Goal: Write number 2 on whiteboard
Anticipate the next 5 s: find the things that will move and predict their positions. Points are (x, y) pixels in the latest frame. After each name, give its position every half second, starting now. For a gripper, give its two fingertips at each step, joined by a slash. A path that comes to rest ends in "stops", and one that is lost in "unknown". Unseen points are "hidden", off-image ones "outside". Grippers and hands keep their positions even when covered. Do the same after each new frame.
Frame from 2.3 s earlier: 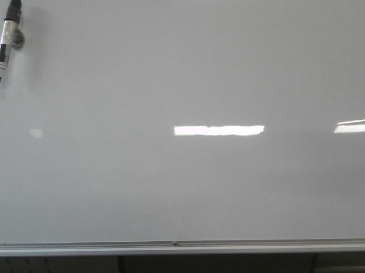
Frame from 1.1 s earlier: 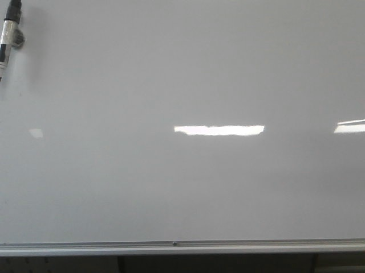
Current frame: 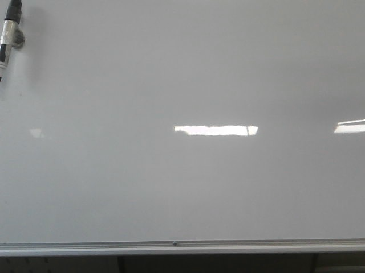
black and white marker with taped magnet: (9, 35) (9, 35) (9, 35) (9, 35) (9, 35) (10, 35) (10, 34) (11, 34) (22, 22) (36, 7) (110, 20)
left gripper: outside outside outside outside outside outside outside (35, 39)/(14, 68) (28, 47)/(20, 57) (19, 57)/(28, 42) (77, 77)/(90, 61)

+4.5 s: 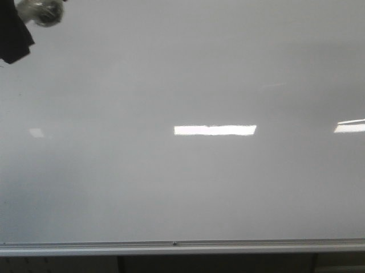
black and white marker with taped magnet: (36, 7) (110, 20) (184, 32) (232, 42) (237, 48) (247, 52) (282, 49) (311, 42) (298, 22) (302, 29) (308, 52)
left gripper: (19, 57)/(29, 42) (78, 77)/(91, 62) (136, 98)/(153, 81) (173, 110)/(193, 92) (174, 107)/(195, 88) (176, 106)/(197, 85) outside outside outside outside outside
right gripper: outside outside outside (305, 61)/(278, 26) (297, 54)/(271, 22) (295, 48)/(274, 21) (317, 42)/(315, 35) (333, 35)/(346, 44) (313, 22)/(321, 32) (312, 27)/(319, 41) (316, 47)/(323, 67)

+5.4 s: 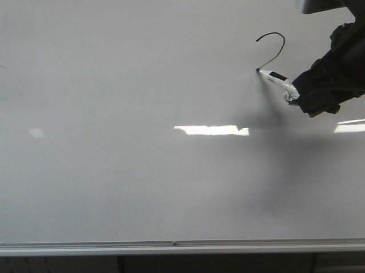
black and white marker with taped magnet: (287, 86) (326, 75) (337, 94) (331, 103) (323, 108) (318, 110) (317, 111) (296, 109) hidden hidden hidden
left gripper: outside outside (43, 16)/(55, 0) (123, 60)/(139, 40) (221, 115)/(243, 91) (276, 154)/(300, 128) (271, 158)/(292, 137) (247, 144)/(267, 125) outside outside outside
right gripper: (297, 85)/(303, 106) (337, 90)/(343, 67) outside outside outside (364, 134)/(355, 97) (364, 134)/(353, 96) outside outside outside outside

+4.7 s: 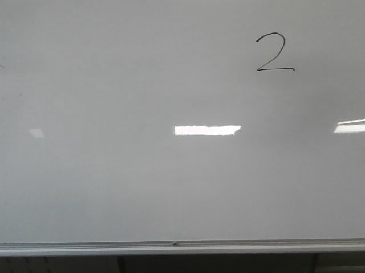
left gripper: outside outside (24, 21)/(18, 30) (44, 33)/(36, 49) (40, 36)/(40, 52) outside outside outside outside outside outside

